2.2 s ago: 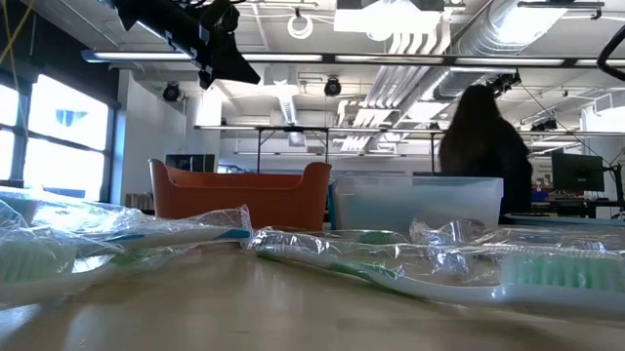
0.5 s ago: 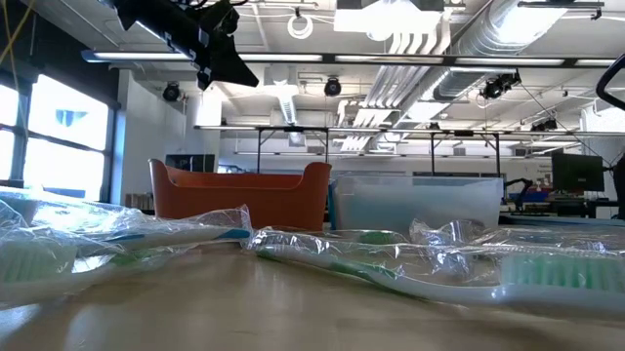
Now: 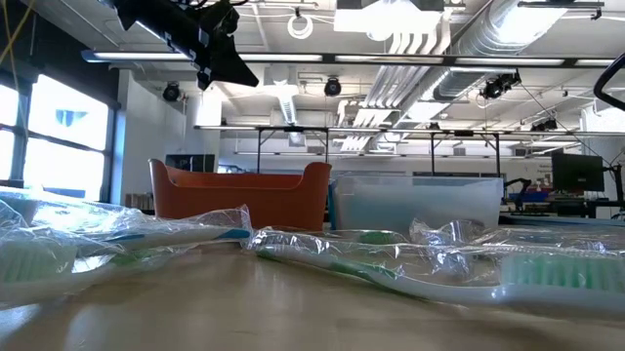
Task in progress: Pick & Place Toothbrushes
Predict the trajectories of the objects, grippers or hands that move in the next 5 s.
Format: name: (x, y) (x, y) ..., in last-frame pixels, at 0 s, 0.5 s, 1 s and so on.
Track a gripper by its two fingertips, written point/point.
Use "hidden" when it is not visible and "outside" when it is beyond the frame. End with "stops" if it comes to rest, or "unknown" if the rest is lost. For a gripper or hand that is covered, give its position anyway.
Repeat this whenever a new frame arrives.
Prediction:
wrapped green toothbrush: hidden hidden hidden (613, 205) (565, 182) (480, 135) (411, 95) (383, 121) (377, 149) hidden hidden
robot's right gripper: outside outside outside outside (564, 193)/(565, 193) (461, 121)/(461, 121) (409, 88)/(409, 88) (379, 125)/(379, 125) (380, 160)/(381, 160) (389, 170)/(389, 170) (388, 160)/(394, 159)

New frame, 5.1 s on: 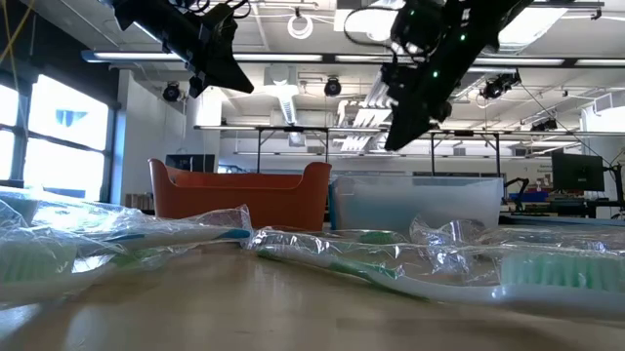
robot's left gripper: (252, 90)/(252, 90) (252, 90)/(252, 90) (252, 90)/(252, 90) (252, 90)/(252, 90) (249, 94)/(249, 94) (244, 99)/(244, 99) (240, 102)/(240, 102) stops
robot's right gripper: (387, 147)/(394, 147) (404, 85)/(411, 91) (405, 63)/(410, 75) (408, 45)/(412, 60) (410, 4)/(410, 12) outside (403, 29)/(403, 29) (488, 70)/(488, 70) (534, 115)/(534, 121) (563, 201)/(563, 204) (548, 223)/(549, 226)

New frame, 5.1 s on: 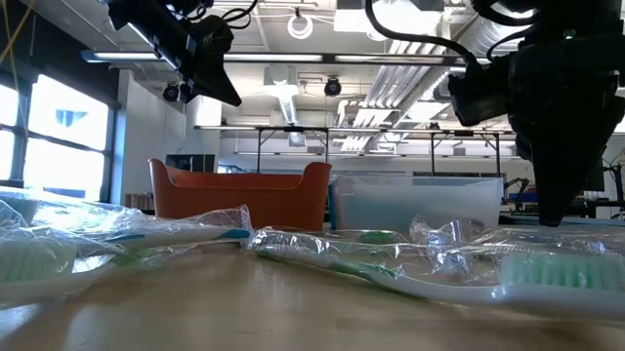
wrapped orange toothbrush: hidden hidden hidden hidden (582, 241) (583, 240) (562, 199) (511, 125) (467, 90) (423, 56) (396, 35)
robot's left gripper: (240, 103)/(240, 103) (240, 103)/(240, 103) (240, 103)/(240, 103) (240, 103)/(240, 103) (240, 103)/(240, 103) (240, 103)/(240, 103) (240, 103)/(240, 103) (243, 100)/(243, 100) (256, 85)/(256, 85) (275, 44)/(275, 44) (284, 46)/(284, 46)
robot's right gripper: (545, 222)/(546, 225) (549, 232)/(551, 234) (545, 232)/(548, 234) (540, 231)/(544, 233) (578, 264)/(579, 262) (577, 268)/(578, 267) (549, 204)/(549, 204) (477, 101)/(477, 102) (427, 67)/(428, 68) (387, 29)/(387, 31) (379, 21)/(379, 23)

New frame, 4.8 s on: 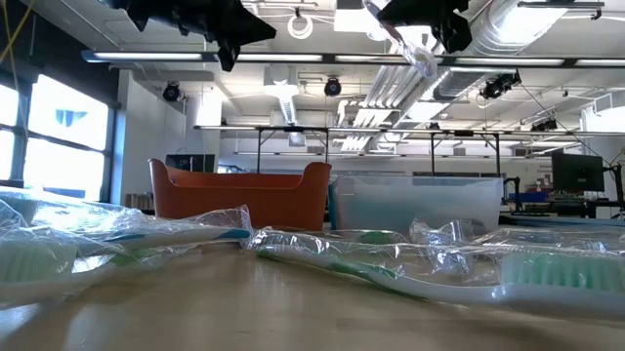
wrapped orange toothbrush: (396, 35) (395, 35) (395, 35) (386, 28) (361, 21) (358, 20) (359, 20) (360, 19) (361, 16) (363, 13) (350, 9)
robot's left gripper: (275, 34)/(275, 34) (318, 35)/(318, 35) (321, 40)/(321, 39) (324, 44)/(321, 27) (333, 26)/(332, 6) (348, 23)/(347, 2) (358, 21)/outside (359, 20)/(358, 0) (359, 9)/(359, 7) (359, 7)/(359, 6) (357, 0)/outside
robot's right gripper: (379, 21)/(380, 23) (379, 21)/(379, 23) (379, 23)/(380, 24) (374, 12)/(375, 14) outside outside outside outside outside outside outside

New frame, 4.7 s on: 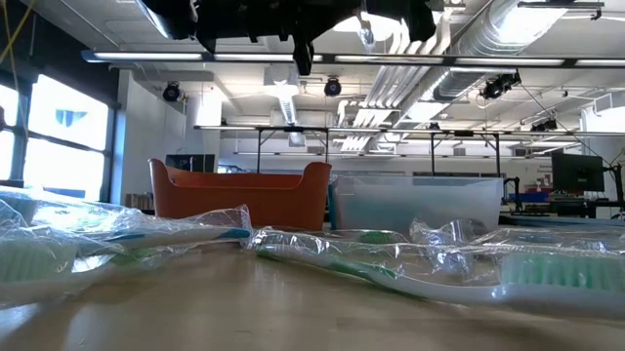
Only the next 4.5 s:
wrapped orange toothbrush: (363, 12) (341, 7) (272, 86) hidden hidden hidden hidden hidden hidden hidden
robot's left gripper: (359, 6)/(359, 4) (343, 0)/outside (263, 100)/(263, 100) (227, 138)/(228, 137) (223, 169)/(225, 165) (250, 157)/(255, 148) (272, 138)/(274, 131) (277, 118)/(278, 115) (281, 99)/(282, 96) (267, 65)/(267, 62)
robot's right gripper: outside/(348, 6) outside outside outside/(386, 5) outside/(385, 9) outside/(385, 10) outside/(385, 9) outside/(385, 9) outside/(387, 5) outside

